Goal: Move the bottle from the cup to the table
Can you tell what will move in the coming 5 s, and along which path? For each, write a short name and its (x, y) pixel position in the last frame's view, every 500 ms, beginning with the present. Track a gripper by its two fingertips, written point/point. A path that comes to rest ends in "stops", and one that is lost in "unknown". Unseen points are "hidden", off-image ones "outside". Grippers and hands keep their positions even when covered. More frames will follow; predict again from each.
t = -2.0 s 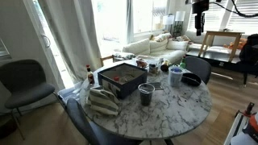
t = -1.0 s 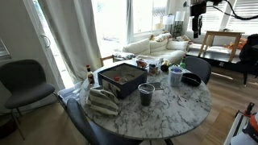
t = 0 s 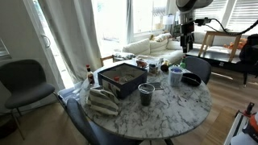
clear bottle with blue cap: (175, 77) (175, 77) (175, 77) (175, 77) (175, 77) (175, 77) (175, 77) (175, 76) (175, 73) (173, 68) (170, 62)
gripper: (191, 50)/(186, 53) (187, 54)/(180, 57) (186, 55)/(178, 57) (183, 59)/(175, 61) (181, 61)/(173, 63) (181, 65)/(173, 67) (181, 68)/(174, 70) (179, 70)/(175, 72) (179, 68)/(175, 69) (182, 52)/(179, 53) (177, 48)/(174, 49)

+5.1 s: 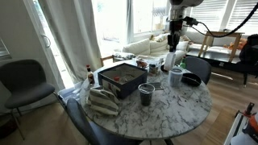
clear bottle with blue cap: (170, 60) (165, 65) (160, 69) (156, 73) (157, 74) (157, 74) (155, 74) (154, 74) stops
gripper: (174, 51)/(172, 52) (171, 51)/(169, 52) (158, 61)/(157, 63) (158, 65)/(158, 67) (159, 66)/(159, 68) (158, 64)/(157, 67) (158, 66)/(157, 68) (156, 66)/(155, 67) stops

